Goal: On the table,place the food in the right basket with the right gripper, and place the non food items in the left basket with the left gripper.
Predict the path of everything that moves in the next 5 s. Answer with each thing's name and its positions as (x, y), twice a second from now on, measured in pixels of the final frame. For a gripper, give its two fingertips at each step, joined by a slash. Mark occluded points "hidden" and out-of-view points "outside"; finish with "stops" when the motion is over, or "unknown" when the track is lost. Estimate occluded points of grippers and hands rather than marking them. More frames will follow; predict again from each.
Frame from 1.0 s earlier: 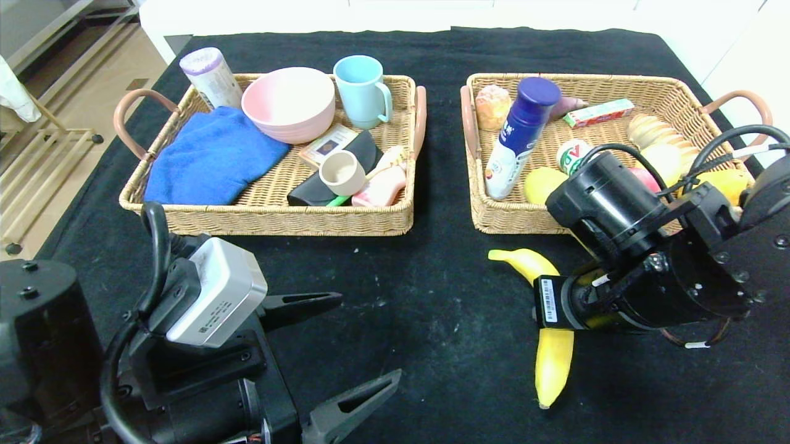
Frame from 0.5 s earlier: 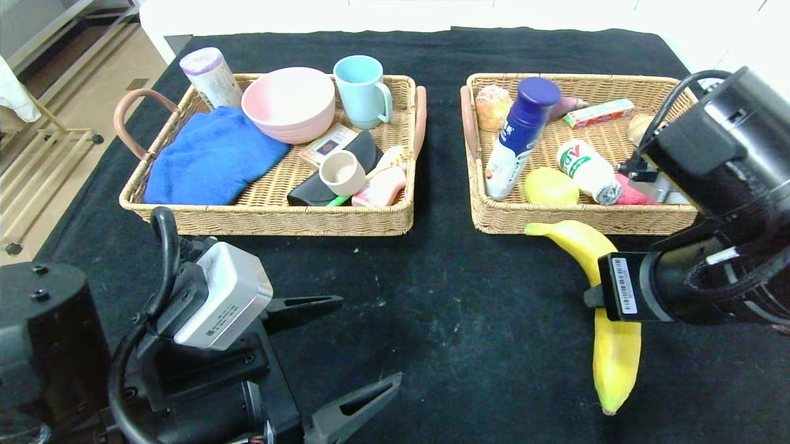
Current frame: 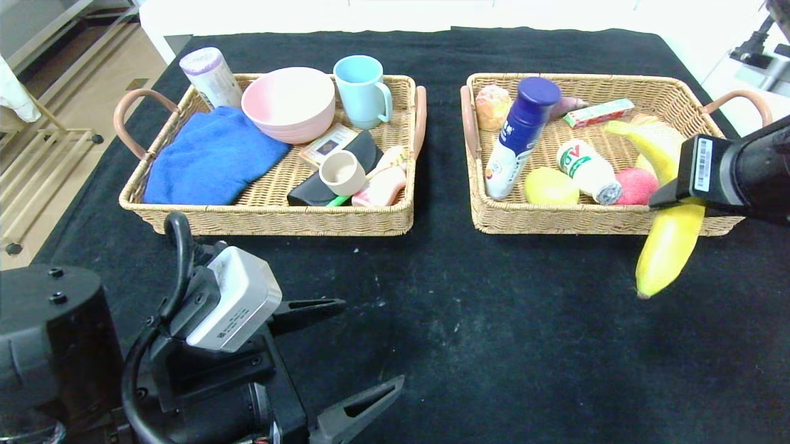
yellow banana: (675, 202) (676, 134) (693, 105) (661, 116) (630, 128) (605, 137) stops
left gripper: (346, 303)/(405, 377) (348, 307)/(405, 380) (351, 311)/(406, 385) (350, 311)/(406, 385) (350, 311)/(405, 385) (344, 305)/(402, 378) (299, 267)/(365, 325) (207, 285)/(281, 340) outside outside outside
right gripper: (649, 202)/(695, 197) (658, 136)/(697, 144) (676, 96)/(709, 116) (658, 101)/(698, 127) (640, 105)/(686, 137) (627, 118)/(681, 153) (659, 168)/(721, 189) outside outside outside outside

